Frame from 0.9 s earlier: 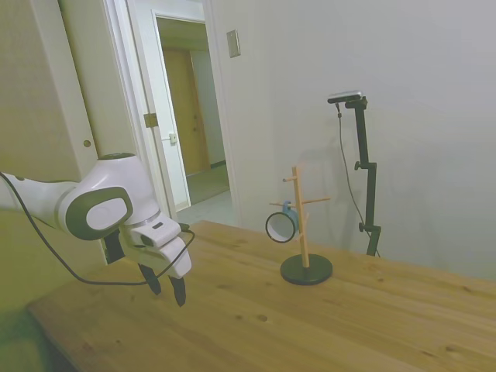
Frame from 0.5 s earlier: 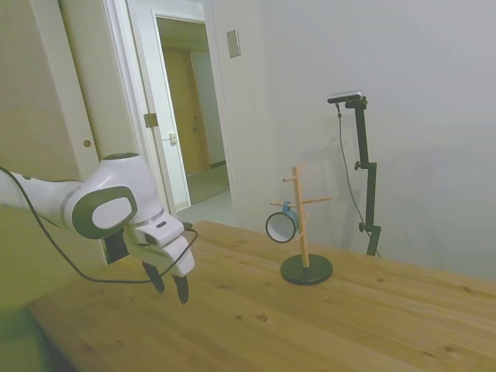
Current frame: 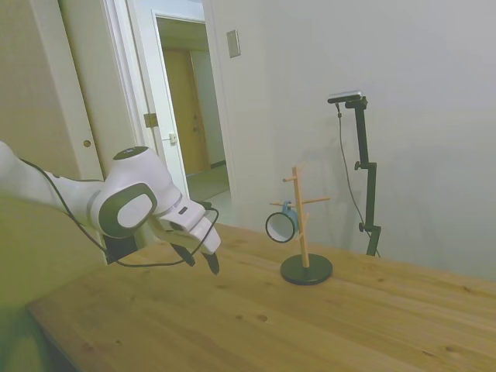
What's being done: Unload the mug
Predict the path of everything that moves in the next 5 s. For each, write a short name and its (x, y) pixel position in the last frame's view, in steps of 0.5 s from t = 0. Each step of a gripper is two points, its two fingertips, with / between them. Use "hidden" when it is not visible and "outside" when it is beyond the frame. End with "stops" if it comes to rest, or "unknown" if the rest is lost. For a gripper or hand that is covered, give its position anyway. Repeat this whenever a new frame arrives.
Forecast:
blue enamel mug: (283, 223) (283, 223) (283, 223) (283, 223) (283, 223) (283, 223) (281, 221) (280, 221) (278, 221) (280, 220) (274, 218)
gripper: (218, 270)/(196, 262) (249, 243)/(227, 238) (270, 233)/(248, 230) (261, 229)/(239, 225) (268, 232)/(245, 228) (276, 228)/(253, 224) (286, 224)/(263, 221) (284, 224)/(264, 222) (280, 224)/(268, 223) (274, 224)/(272, 224) (266, 223)/(266, 223)

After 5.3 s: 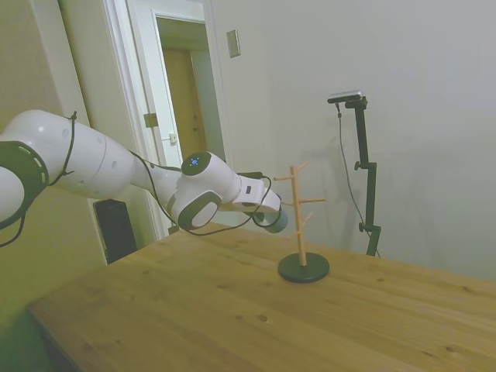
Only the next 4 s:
blue enamel mug: (271, 216) (259, 213) (232, 217) (207, 236) (209, 268) (221, 283) stops
gripper: (262, 219)/(262, 219) (252, 214)/(252, 214) (219, 217)/(219, 217) (193, 234)/(193, 234) (204, 275)/(204, 275) (211, 284)/(211, 284) (209, 284)/(208, 284) (215, 283)/(203, 279) (217, 275)/(197, 269)

